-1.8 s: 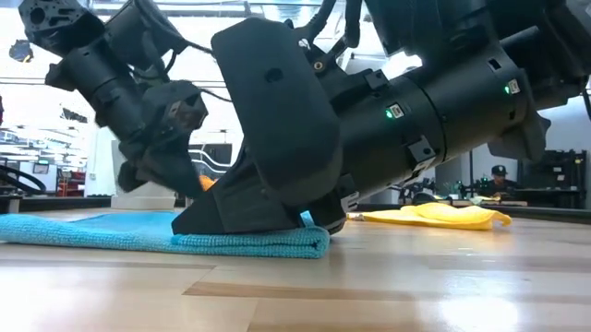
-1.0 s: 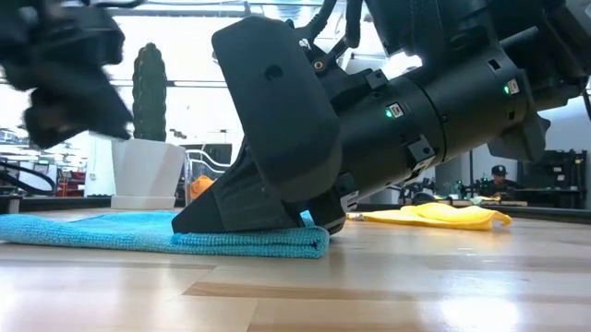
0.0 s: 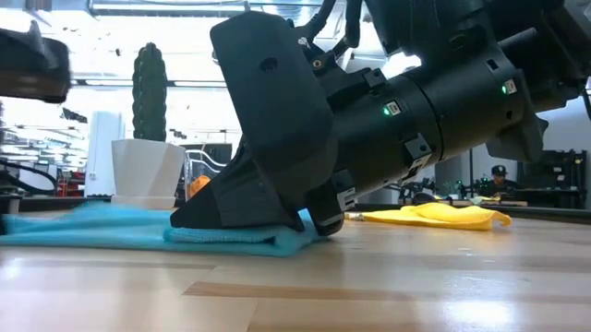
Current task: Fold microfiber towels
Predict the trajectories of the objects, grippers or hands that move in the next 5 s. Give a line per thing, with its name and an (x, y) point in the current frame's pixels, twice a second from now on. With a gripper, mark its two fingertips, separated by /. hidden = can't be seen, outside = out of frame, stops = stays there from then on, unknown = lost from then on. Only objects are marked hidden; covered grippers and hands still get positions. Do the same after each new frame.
blue microfiber towel: (166, 230) (174, 228) (175, 227) (180, 226) (185, 225) (187, 224) (187, 224) (185, 223) (185, 222) (185, 222) (179, 223)
robot's left gripper: outside (1, 197)/(8, 190) (26, 219)/(46, 208) (42, 235)/(60, 226) (50, 233)/(53, 231) stops
robot's right gripper: (182, 244)/(186, 245) (178, 237)/(182, 238) (165, 222)/(168, 223) (152, 118)/(154, 120) (240, 157)/(240, 157) (247, 208)/(247, 208) (226, 171)/(227, 171) (240, 221)/(240, 221) (233, 182)/(234, 183) (233, 153)/(233, 153) (227, 225)/(228, 225)

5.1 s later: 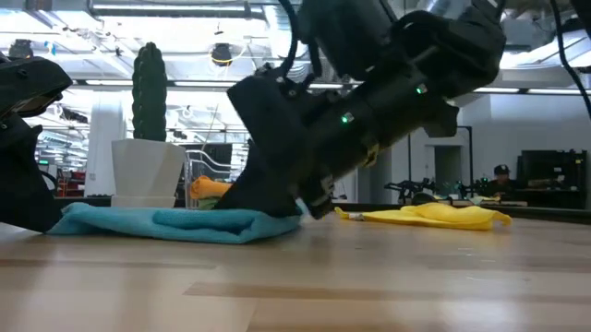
blue microfiber towel: (177, 223) (181, 225) (193, 224) (205, 223) (217, 210) (248, 202) (260, 207) (270, 212) (279, 216) (284, 215) (290, 215)
robot's left gripper: (51, 233)/(52, 233) (43, 231)/(44, 231) (75, 184)/(75, 184) (142, 170)/(142, 170) (184, 143)/(184, 143) (224, 108)/(224, 108) (252, 130)/(252, 130) (265, 133)/(265, 133) (290, 147)/(290, 147) (304, 133)/(304, 133) (297, 147)/(305, 133)
robot's right gripper: (210, 224)/(211, 224) (176, 136)/(177, 136) (220, 137)/(221, 138) (227, 217)/(227, 217) (219, 249)/(220, 249) (258, 123)/(259, 125) (314, 94)/(315, 95) (353, 238)/(353, 238) (342, 236)/(343, 236) (333, 232)/(334, 232) (350, 222)/(350, 222)

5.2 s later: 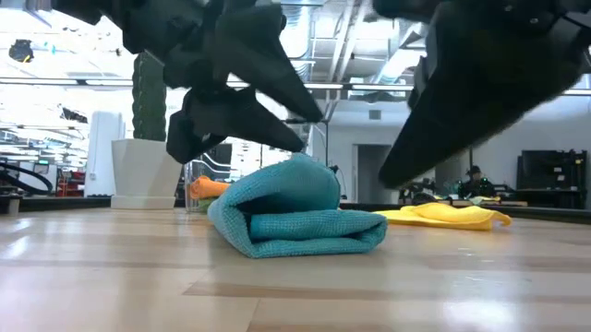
blue microfiber towel: (292, 215) (295, 217) (296, 220) (296, 219) (298, 225) (302, 225) (307, 224) (310, 224) (313, 225) (315, 229) (314, 231)
robot's left gripper: (302, 144)/(317, 119) (267, 51)/(278, 22) (227, 69)/(239, 46) (245, 145)/(258, 125) (259, 149)/(266, 138) (288, 214)/(294, 210) (297, 215)/(302, 213) (310, 133)/(315, 125) (291, 252)/(297, 248) (276, 267)/(282, 264) (221, 303)/(224, 300)
robot's right gripper: (380, 184)/(380, 185) (284, 88)/(285, 90) (343, 193)/(343, 193) (313, 114)/(314, 115) (338, 244)/(339, 244) (339, 245)/(340, 245) (322, 180)/(324, 180) (353, 245)/(355, 246) (350, 228)/(351, 228) (295, 211)/(295, 212) (303, 254)/(304, 254)

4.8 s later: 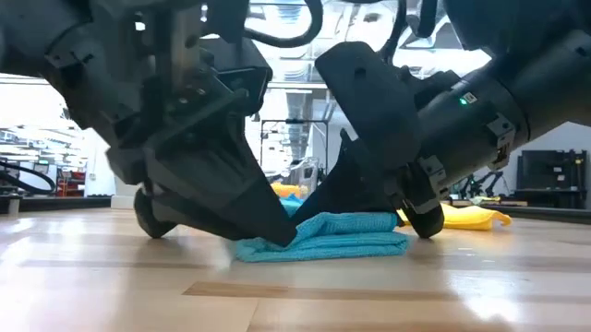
blue microfiber towel: (316, 232) (311, 230) (306, 229) (304, 231) (292, 233) (274, 237) (257, 240) (257, 236) (252, 236) (246, 236) (233, 235)
robot's left gripper: (234, 302)/(237, 300) (178, 276)/(178, 273) (255, 134)/(259, 126) (257, 231)/(263, 228) (250, 240)/(255, 236) (224, 256)/(228, 254) (253, 137)/(256, 130) (268, 218)/(271, 213) (244, 246)/(246, 243) (235, 250)/(236, 248) (214, 242)/(216, 240)
robot's right gripper: (305, 255)/(306, 255) (303, 254)/(304, 254) (282, 215)/(284, 217) (302, 245)/(304, 246) (308, 147)/(308, 148) (278, 234)/(279, 234) (277, 223)/(279, 224) (287, 135)/(291, 142) (269, 173)/(277, 184) (300, 257)/(304, 249) (306, 257)/(306, 257)

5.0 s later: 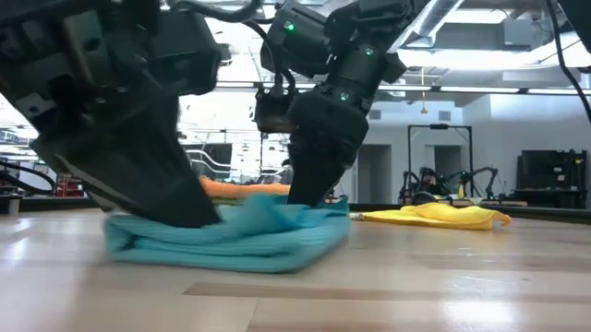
blue microfiber towel: (233, 235) (255, 212) (226, 137) (230, 158) (242, 173) (251, 173) (253, 180) stops
yellow microfiber towel: (430, 217) (430, 217) (430, 217) (430, 217) (430, 217) (430, 217) (430, 217) (430, 217) (430, 217) (432, 217) (454, 207)
robot's left gripper: (214, 242)/(216, 240) (182, 62)/(183, 55) (149, 3)/outside (142, 14)/(142, 8) (140, 17)/(140, 12) (143, 17)/(143, 12) (143, 17)/(143, 12) (181, 51)/(184, 44) (277, 85)/(284, 62) (356, 132)/(366, 114) (349, 169)/(359, 159)
robot's right gripper: (306, 257)/(306, 257) (275, 191)/(276, 191) (235, 96)/(236, 97) (248, 108)/(248, 109) (257, 165)/(258, 165) (271, 161)/(277, 162) (284, 135)/(301, 139) (391, 94)/(406, 97) (468, 184)/(492, 189) (490, 226)/(514, 229) (494, 198)/(496, 199)

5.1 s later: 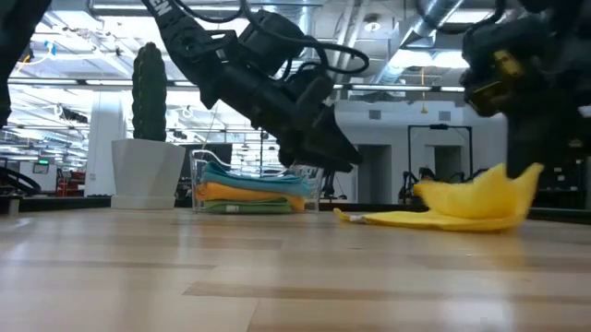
yellow microfiber towel: (460, 205) (506, 215) (502, 212) (449, 183) (317, 106) (290, 110) (290, 107) (293, 103) (304, 114) (303, 144) (290, 175)
robot's left gripper: (351, 167)/(360, 160) (358, 196)/(359, 202) (383, 246)/(386, 260) (346, 167)/(346, 167) outside outside (224, 13)/(224, 13) outside (173, 13)/(173, 13) (164, 69)/(164, 69) (164, 139)/(164, 139)
robot's right gripper: (506, 182)/(507, 183) outside outside outside outside outside (378, 19)/(379, 20) (394, 4)/(395, 5) (480, 6)/(481, 9) (507, 65)/(507, 69) (462, 128)/(464, 133)

